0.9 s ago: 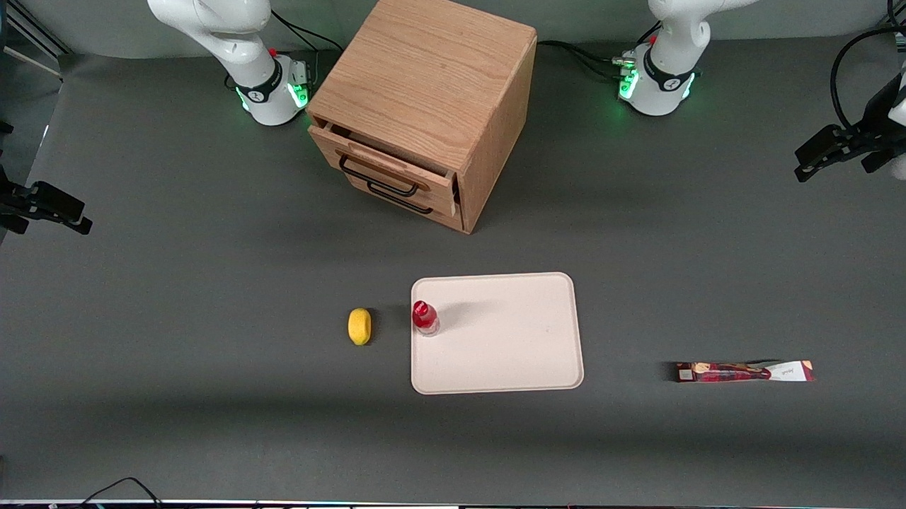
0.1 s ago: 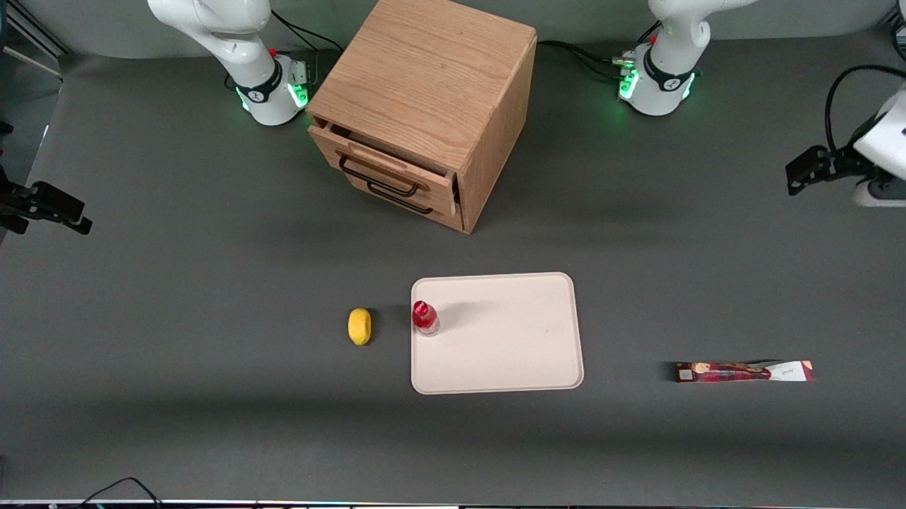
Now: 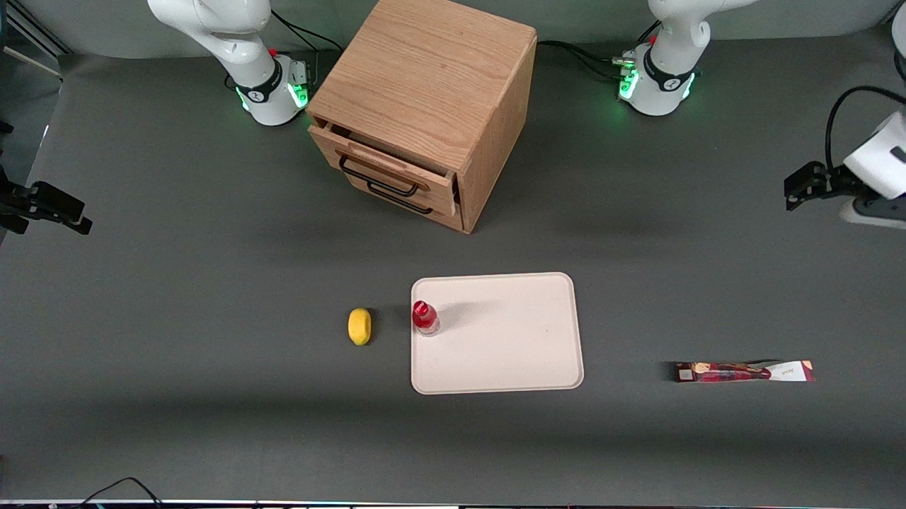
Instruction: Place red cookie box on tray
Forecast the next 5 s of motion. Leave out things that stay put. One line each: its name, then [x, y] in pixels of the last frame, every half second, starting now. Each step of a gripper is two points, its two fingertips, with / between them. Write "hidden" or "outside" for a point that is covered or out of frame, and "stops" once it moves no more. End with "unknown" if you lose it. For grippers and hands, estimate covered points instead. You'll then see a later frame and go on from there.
red cookie box: [745, 372] [745, 372] [745, 372] [745, 372] [745, 372] [749, 372] [760, 372] [771, 371] [734, 338] [698, 304] [643, 302]
gripper: [789, 208]/[853, 216] [810, 272]/[863, 308] [793, 350]/[819, 399] [758, 352]/[774, 397] [745, 354]/[760, 397] [734, 358]/[746, 392] [745, 374]/[746, 377] [775, 368]/[776, 370] [812, 296]/[815, 298] [727, 281]/[730, 282] [625, 296]/[628, 296]

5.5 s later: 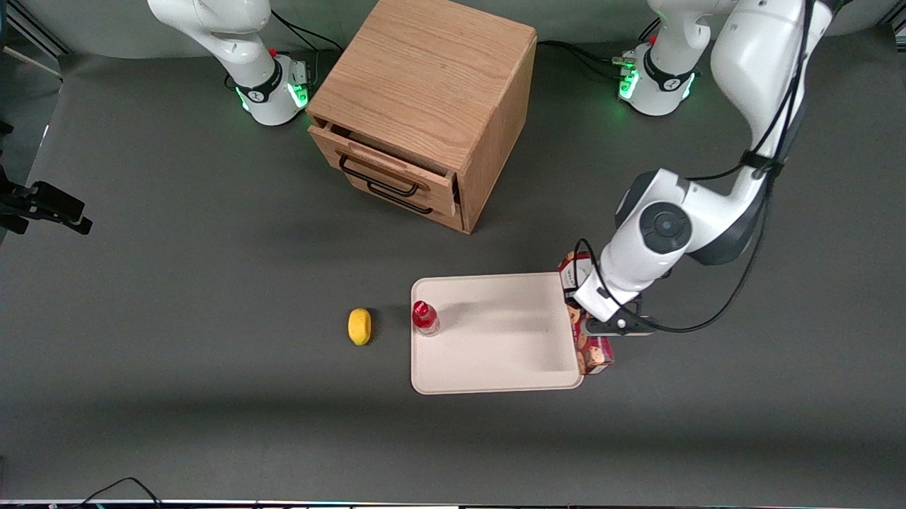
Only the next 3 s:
red cookie box: [586, 312] [579, 315] [573, 318] stops
gripper: [583, 309]/[585, 309] [559, 311]/[561, 311] [564, 316]/[567, 316] [556, 323]/[583, 323] [607, 318]/[654, 314] [719, 268]/[772, 263] [794, 213]/[855, 209]

